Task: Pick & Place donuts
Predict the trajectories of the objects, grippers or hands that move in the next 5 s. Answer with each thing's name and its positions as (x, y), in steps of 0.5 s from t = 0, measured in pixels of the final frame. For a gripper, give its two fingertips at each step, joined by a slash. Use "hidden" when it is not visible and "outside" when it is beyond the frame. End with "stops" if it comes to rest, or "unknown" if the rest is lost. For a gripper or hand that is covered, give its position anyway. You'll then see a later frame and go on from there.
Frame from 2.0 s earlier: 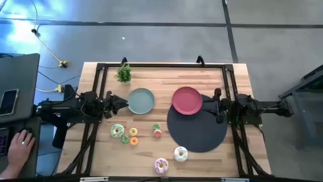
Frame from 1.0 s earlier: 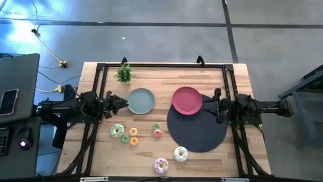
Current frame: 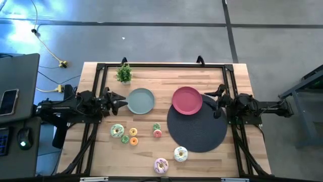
robot's left gripper: (126, 99)/(128, 104) (118, 91)/(119, 98) (119, 87)/(120, 94) (137, 109)/(134, 116) (142, 127)/(139, 133) (142, 132)/(138, 138) stops
robot's right gripper: (203, 101)/(204, 94) (217, 85)/(214, 83) (207, 87)/(204, 87) (191, 136)/(194, 135) (187, 156)/(192, 154) (185, 155)/(190, 153) (180, 156)/(185, 154) (184, 156)/(190, 154) (182, 153)/(188, 151) (178, 158)/(184, 156) (182, 154)/(184, 153)

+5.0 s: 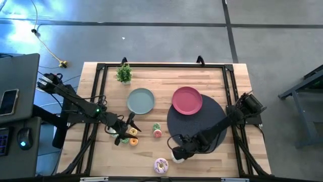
white donut with blue drizzle: (178, 155) (175, 153) (182, 129) (187, 117) (192, 105) stops
robot's left gripper: (141, 132)/(138, 138) (141, 133)/(137, 139) (141, 133)/(137, 139) (142, 132)/(138, 138) (143, 129)/(140, 135) (143, 129)/(140, 135) (142, 131)/(139, 137) (139, 137)/(134, 143) (136, 139)/(131, 144) (131, 129)/(127, 136) (131, 127)/(127, 133)
robot's right gripper: (182, 154)/(184, 153) (177, 152)/(179, 152) (187, 130)/(187, 130) (194, 109)/(194, 109) (195, 106)/(196, 106) (195, 108)/(199, 109) (177, 135)/(180, 132) (165, 159)/(169, 155) (163, 165)/(166, 161) (163, 168)/(166, 164) (166, 165)/(168, 164)

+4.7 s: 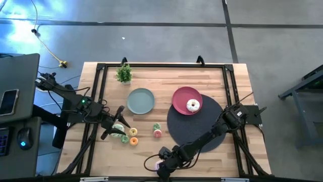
white donut with blue drizzle: (193, 105) (193, 105) (193, 105) hidden (193, 105) (193, 105) (194, 105) (194, 108) (193, 111) stops
pink donut with purple drizzle: (162, 167) (161, 156) (167, 131) (180, 99) (186, 95) (187, 94) (189, 93) hidden hidden (189, 100) (189, 100)
dark pink plate: (187, 101) (187, 101) (187, 101) (187, 101) (187, 101) (188, 101) (189, 101) (188, 105) (188, 107) stops
robot's left gripper: (130, 128)/(126, 135) (131, 127)/(127, 133) (131, 127)/(127, 133) (132, 123)/(129, 130) (134, 117)/(132, 123) (134, 115)/(132, 122) (133, 114)/(132, 121) (133, 114)/(132, 121) (133, 114)/(132, 121) (133, 114)/(132, 121) (132, 117)/(130, 123)
robot's right gripper: (164, 167)/(167, 163) (163, 164)/(163, 164) (179, 127)/(179, 126) (180, 97)/(180, 97) (188, 97)/(188, 97) (189, 93)/(190, 93) (190, 95)/(193, 95) (192, 96)/(196, 95) (192, 98)/(196, 97) (190, 101)/(197, 98) (169, 124)/(173, 121)

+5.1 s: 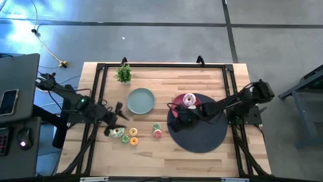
large green drizzled donut: (117, 130) (117, 130) (117, 130) (118, 131) (122, 131) (130, 127) (150, 116) (163, 114) (165, 112) (167, 113) (175, 113)
robot's left gripper: (129, 121)/(126, 127) (116, 118)/(113, 121) (119, 119)/(115, 126) (117, 124)/(114, 130) (119, 127)/(119, 128) (128, 121)/(128, 121) (150, 112)/(150, 112) (162, 110)/(162, 110) (163, 108)/(163, 108) (164, 106)/(162, 108) (158, 104)/(154, 112)
robot's right gripper: (167, 126)/(171, 123) (168, 126)/(172, 123) (167, 116)/(170, 112) (167, 113)/(171, 108) (168, 110)/(172, 106) (169, 118)/(174, 115) (165, 117)/(170, 116) (164, 114)/(171, 114) (164, 113)/(169, 113) (166, 112)/(167, 112) (179, 115)/(180, 115)

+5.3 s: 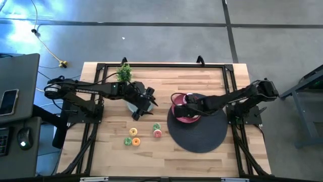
white donut with blue drizzle: (193, 112) (191, 113) (190, 114) (189, 115) (189, 115) (189, 115) (185, 116) stops
dark pink plate: (187, 108) (185, 109) (184, 110) (183, 111) (183, 111) (183, 111) (181, 110) stops
robot's left gripper: (158, 107)/(153, 114) (151, 109)/(146, 115) (152, 106)/(148, 113) (153, 105)/(149, 112) (153, 105)/(148, 112) (153, 105)/(148, 112) (153, 105)/(148, 112) (146, 108)/(141, 115) (132, 121)/(127, 126) (128, 127)/(124, 132) (128, 129)/(123, 134)
robot's right gripper: (181, 111)/(181, 111) (177, 112)/(178, 112) (176, 110)/(177, 111) (176, 112)/(179, 112) (180, 113)/(185, 112) (187, 111)/(192, 109) (180, 113)/(184, 111) (178, 112)/(182, 109) (169, 124)/(172, 121) (161, 138)/(164, 136) (162, 141)/(165, 138)

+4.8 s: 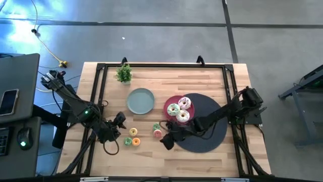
small red donut: (157, 133) (157, 133) (157, 133) (157, 133) (156, 133) (150, 111) hidden hidden hidden (148, 104) (148, 104)
robot's left gripper: (126, 128)/(121, 133) (130, 133)/(125, 138) (128, 133)/(123, 138) (127, 130)/(123, 135) (126, 127)/(122, 132) (128, 125)/(124, 130) (127, 117)/(125, 123) stops
robot's right gripper: (160, 142)/(163, 139) (160, 135)/(163, 132) (158, 134)/(162, 131) (157, 134)/(159, 132) (157, 135)/(158, 134) (150, 114)/(150, 114) (147, 104)/(147, 104) (148, 107)/(149, 106) (149, 102)/(153, 99) (157, 126)/(159, 121) (157, 126)/(159, 121)

